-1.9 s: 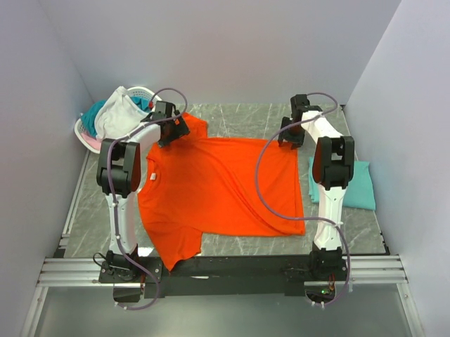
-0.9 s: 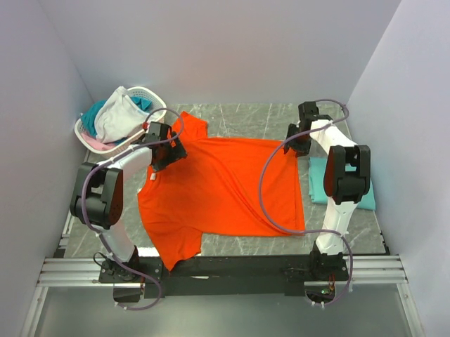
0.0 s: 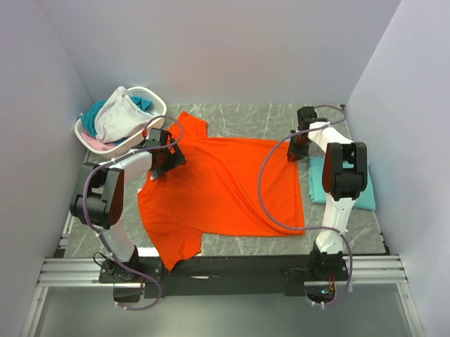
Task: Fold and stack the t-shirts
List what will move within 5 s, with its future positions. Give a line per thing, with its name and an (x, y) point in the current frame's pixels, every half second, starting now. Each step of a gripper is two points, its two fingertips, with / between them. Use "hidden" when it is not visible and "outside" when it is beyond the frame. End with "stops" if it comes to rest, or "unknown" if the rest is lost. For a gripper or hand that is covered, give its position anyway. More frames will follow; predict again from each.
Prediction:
robot's right gripper: (289, 159)/(292, 160) (290, 158)/(292, 159) (290, 158)/(290, 158) (293, 155)/(293, 155) (292, 156)/(296, 157) (291, 160)/(294, 161) (291, 160)/(292, 160) (294, 160)/(294, 160) (297, 152)/(297, 152) (294, 151)/(300, 153) (297, 185)/(306, 188)

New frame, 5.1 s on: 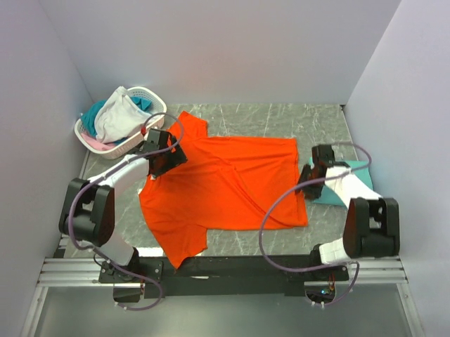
robot's left gripper: (165, 171)/(184, 161) (163, 190)/(182, 179) (162, 191)/(181, 180) (162, 192)/(181, 181) (161, 192)/(181, 181) (160, 192)/(179, 181) (159, 192)/(179, 181) (158, 184)/(178, 172) (155, 181)/(175, 170) (152, 183)/(172, 171) (151, 184)/(172, 172)
robot's right gripper: (296, 193)/(304, 197) (286, 211)/(292, 214) (291, 215)/(300, 219) (286, 218)/(295, 223) (294, 220)/(294, 220) (301, 205)/(301, 205) (305, 209)/(308, 210) (299, 182)/(305, 185) (291, 181)/(298, 183) (289, 163)/(296, 165) (290, 164)/(297, 166)

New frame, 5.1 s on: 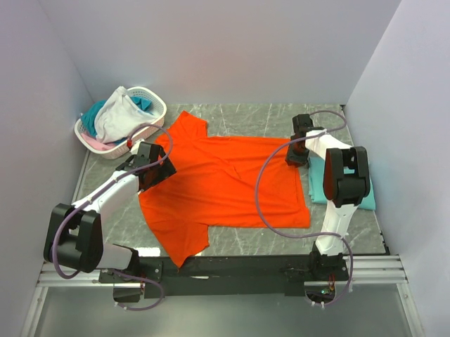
robot's left gripper: (151, 184)/(172, 172) (151, 184)/(171, 172) (151, 184)/(171, 172) (151, 184)/(171, 172) (151, 183)/(172, 172) (151, 183)/(172, 171) (151, 183)/(172, 171) (151, 183)/(171, 171) (151, 184)/(171, 171) (158, 174)/(178, 162) (171, 159)/(189, 149)
robot's right gripper: (289, 164)/(296, 166) (289, 165)/(292, 166) (289, 165)/(293, 167) (289, 171)/(293, 172) (289, 175)/(291, 176) (292, 173)/(292, 173) (300, 171)/(300, 171) (302, 159)/(302, 159) (297, 158)/(307, 160) (274, 153)/(293, 159) (268, 156)/(286, 161)

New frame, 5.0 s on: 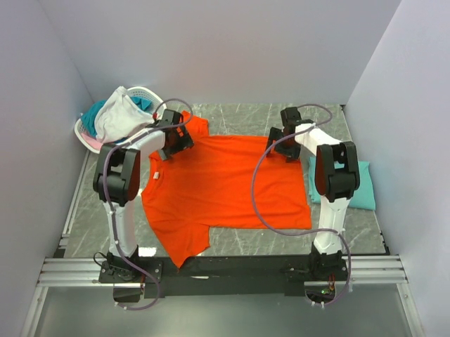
orange t-shirt: (219, 184) (219, 176) (219, 171) stops
robot's left gripper: (171, 158)/(190, 148) (173, 146)/(192, 137) (168, 151)/(187, 142) (180, 206)/(202, 197) (188, 248)/(211, 238) (179, 248)/(199, 233) (185, 236)/(187, 234) (184, 235)/(184, 234) (181, 234)/(182, 234) (178, 236)/(178, 236) (180, 218)/(181, 218)
robot's right gripper: (268, 156)/(286, 161) (269, 143)/(286, 148) (272, 139)/(291, 144) (279, 156)/(298, 165) (283, 148)/(298, 159) (284, 146)/(300, 155) (280, 170)/(298, 178) (283, 205)/(299, 217) (289, 205)/(291, 207) (292, 211)/(293, 212) (293, 205)/(294, 206)

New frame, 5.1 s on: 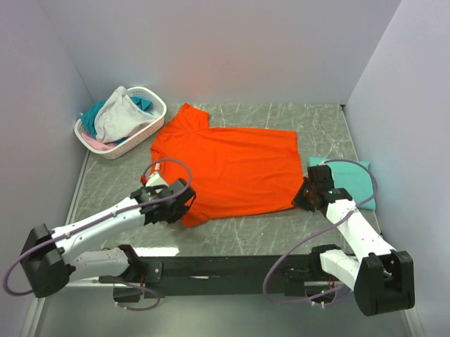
orange t-shirt: (219, 171) (220, 166) (221, 162) stops
robot's left gripper: (181, 212)/(182, 212) (186, 190)/(186, 189) (189, 175)/(190, 175) (187, 167)/(188, 167) (186, 158)/(186, 158) (183, 146)/(196, 144) (172, 159)/(190, 155) (174, 158)/(183, 155) (180, 155)/(180, 155) (180, 154)/(180, 154) (179, 147)/(179, 147)
robot's right gripper: (293, 202)/(294, 203) (292, 192)/(293, 192) (292, 187)/(294, 188) (294, 183)/(295, 184) (293, 178)/(295, 179) (293, 165)/(297, 168) (290, 166)/(296, 169) (278, 171)/(285, 172) (280, 171)/(288, 173) (280, 168)/(296, 172) (282, 167)/(299, 172)

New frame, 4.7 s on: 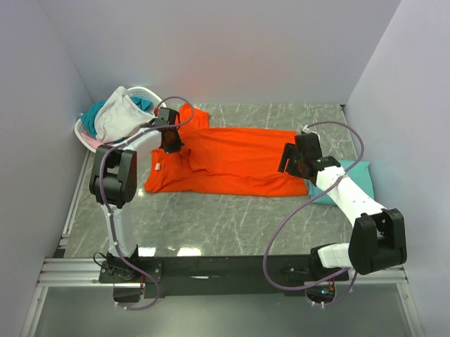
robot's left gripper: (179, 150)/(179, 150) (180, 148)/(182, 147) (184, 152)/(188, 150) (187, 152)/(188, 152) (187, 151)/(187, 151) (187, 151)/(187, 151) (187, 150)/(187, 150) (186, 150)/(186, 150) (186, 150)/(186, 150) (186, 150)/(186, 150) (186, 142)/(186, 142)
robot's right gripper: (281, 168)/(298, 172) (281, 167)/(298, 172) (236, 167)/(253, 165) (190, 165)/(202, 159) (190, 163)/(198, 159) (197, 171)/(205, 168) (193, 166)/(201, 162) (192, 168)/(199, 164) (193, 167)/(198, 165) (198, 164)/(199, 164) (202, 156)/(204, 156)

